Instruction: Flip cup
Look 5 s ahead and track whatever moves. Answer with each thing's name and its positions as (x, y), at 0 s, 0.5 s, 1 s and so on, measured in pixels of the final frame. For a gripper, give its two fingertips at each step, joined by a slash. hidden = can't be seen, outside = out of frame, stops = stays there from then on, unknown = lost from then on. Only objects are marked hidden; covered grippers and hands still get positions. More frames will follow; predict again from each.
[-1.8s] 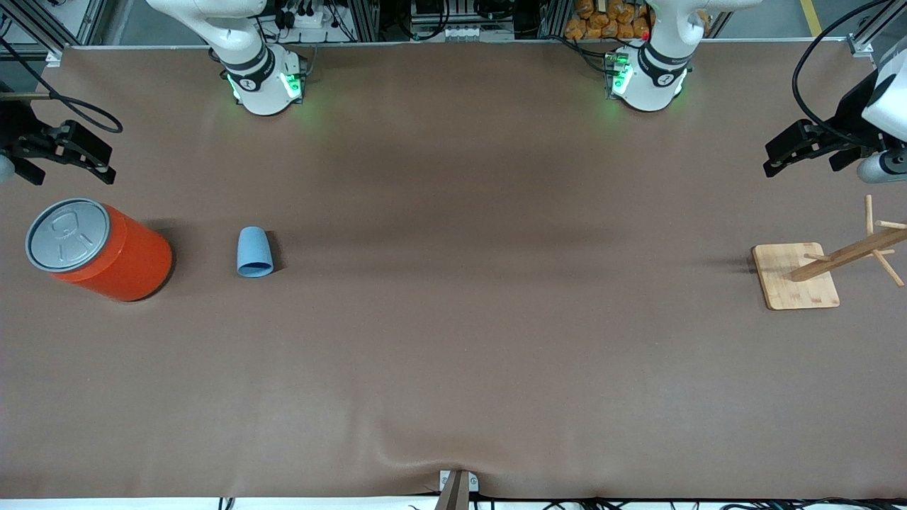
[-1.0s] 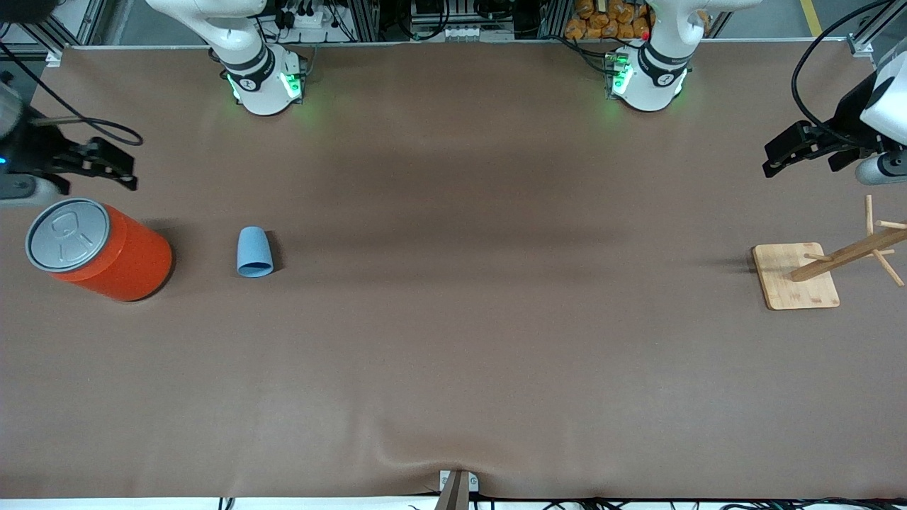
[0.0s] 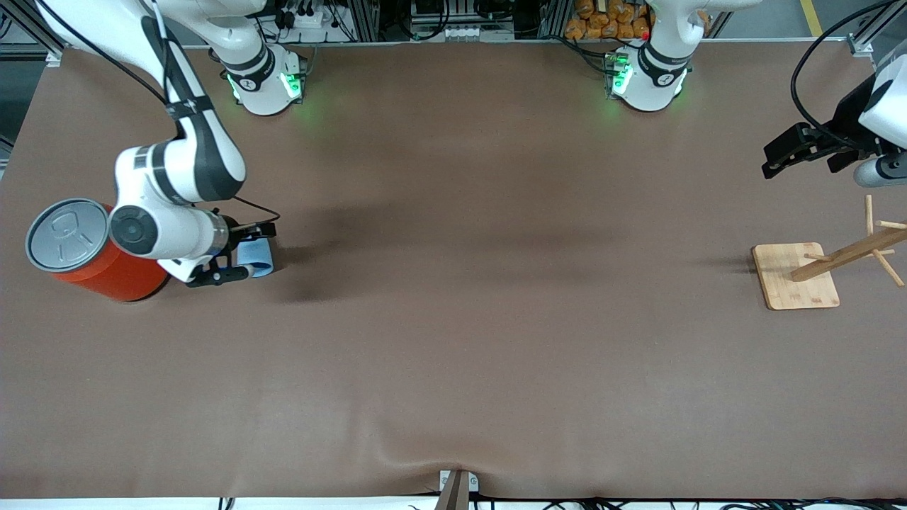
light blue cup: (254, 252) (254, 252) (273, 256) (306, 264) (339, 271) (390, 266) (453, 251) (478, 243) (481, 241) stops
robot's left gripper: (767, 174)/(827, 168) (765, 175)/(825, 169) (762, 178)/(821, 172) (762, 178)/(821, 172) (761, 178)/(820, 173) (759, 180)/(818, 174) (753, 186)/(811, 181) (712, 213)/(762, 209) (660, 248)/(701, 244) (620, 264)/(656, 260) (579, 273)/(607, 267)
robot's right gripper: (230, 239)/(268, 232) (233, 249)/(270, 241) (226, 256)/(263, 248) (240, 264)/(270, 256) (271, 281)/(304, 268) (416, 284)/(440, 258) (477, 275)/(481, 243) (490, 253)/(490, 225) (490, 253)/(492, 226) (488, 256)/(491, 224) (479, 246)/(483, 212)

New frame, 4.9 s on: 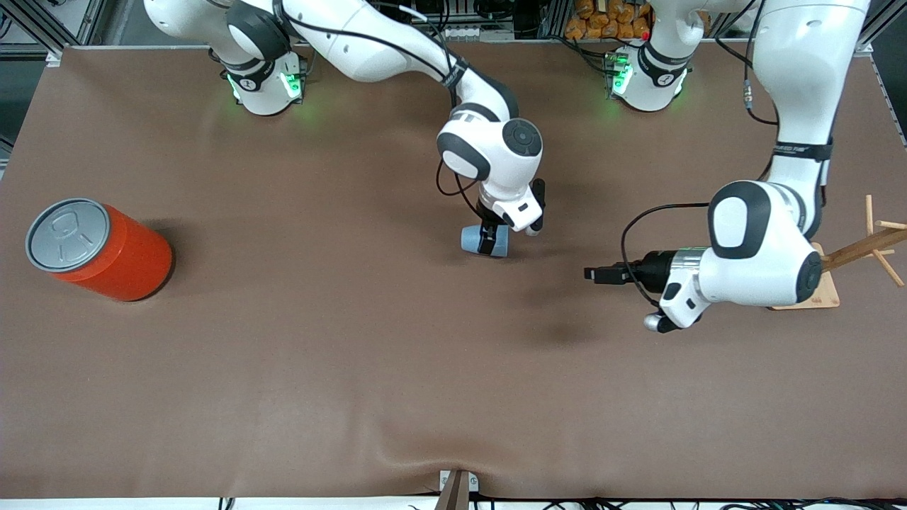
light blue cup: (485, 239) (485, 239) (485, 239) (485, 239) (485, 239) (485, 239) (485, 239) (485, 239) (485, 240) (484, 245) (528, 256)
robot's left gripper: (584, 273)/(614, 267) (565, 276)/(589, 269) (548, 268)/(563, 261) (539, 256)/(546, 252) (532, 244)/(538, 243) (513, 240)/(520, 240) (508, 239)/(516, 239) (502, 237)/(509, 237) (491, 235)/(498, 236) (491, 240)/(492, 240) (499, 260)/(500, 259)
robot's right gripper: (481, 250)/(485, 217) (430, 258)/(448, 221) (294, 300)/(330, 262) (208, 284)/(259, 266) (117, 225)/(176, 233) (63, 174)/(121, 181) (60, 171)/(119, 176) (56, 173)/(116, 177) stops

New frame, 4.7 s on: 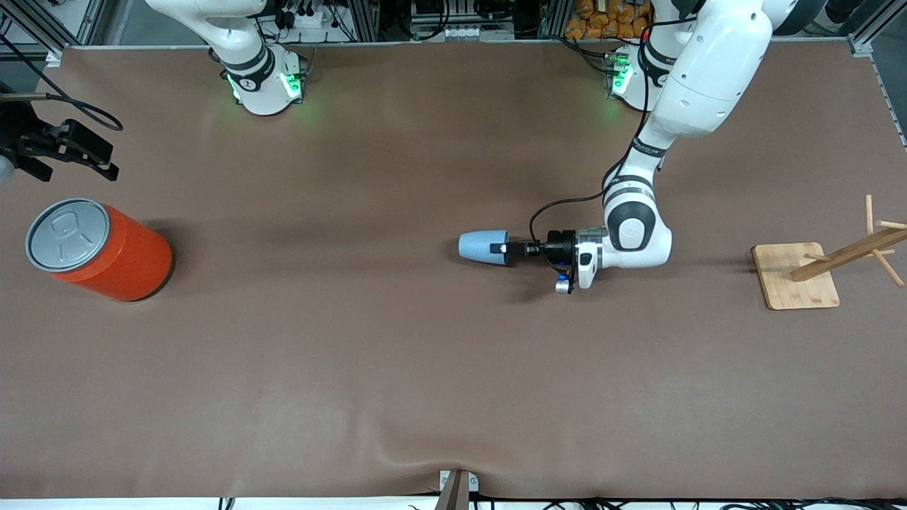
light blue cup: (483, 246) (555, 262) (626, 277) (687, 291) (681, 296) (672, 295) stops
robot's left gripper: (490, 248)/(490, 248) (531, 269)/(532, 269) (624, 276)/(625, 276) (681, 292)/(683, 291) (671, 298)/(673, 298) (668, 295)/(673, 294) (661, 298)/(685, 294) (683, 305)/(725, 297) (718, 282)/(765, 272) (743, 249)/(795, 240) (758, 219)/(813, 211)

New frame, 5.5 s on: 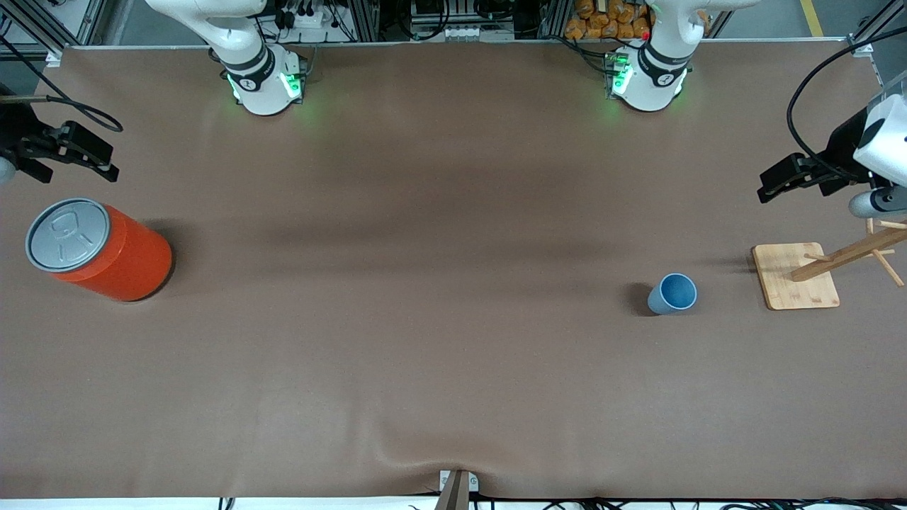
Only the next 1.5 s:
robot's left gripper: (762, 198)/(819, 191) (764, 188)/(822, 183) (767, 179)/(828, 175) (770, 178)/(831, 172)

